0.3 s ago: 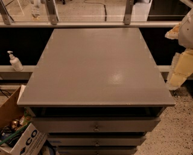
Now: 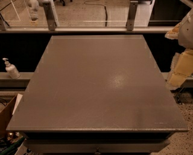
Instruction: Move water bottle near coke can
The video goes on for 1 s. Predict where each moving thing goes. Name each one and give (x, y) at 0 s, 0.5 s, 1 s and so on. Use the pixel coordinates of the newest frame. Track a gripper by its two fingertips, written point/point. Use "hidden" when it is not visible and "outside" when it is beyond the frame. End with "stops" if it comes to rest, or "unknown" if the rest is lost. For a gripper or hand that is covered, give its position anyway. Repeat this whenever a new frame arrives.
robot gripper with yellow padded fingers: (166, 36)/(171, 88) (163, 38)/(168, 90) (154, 43)/(160, 94)

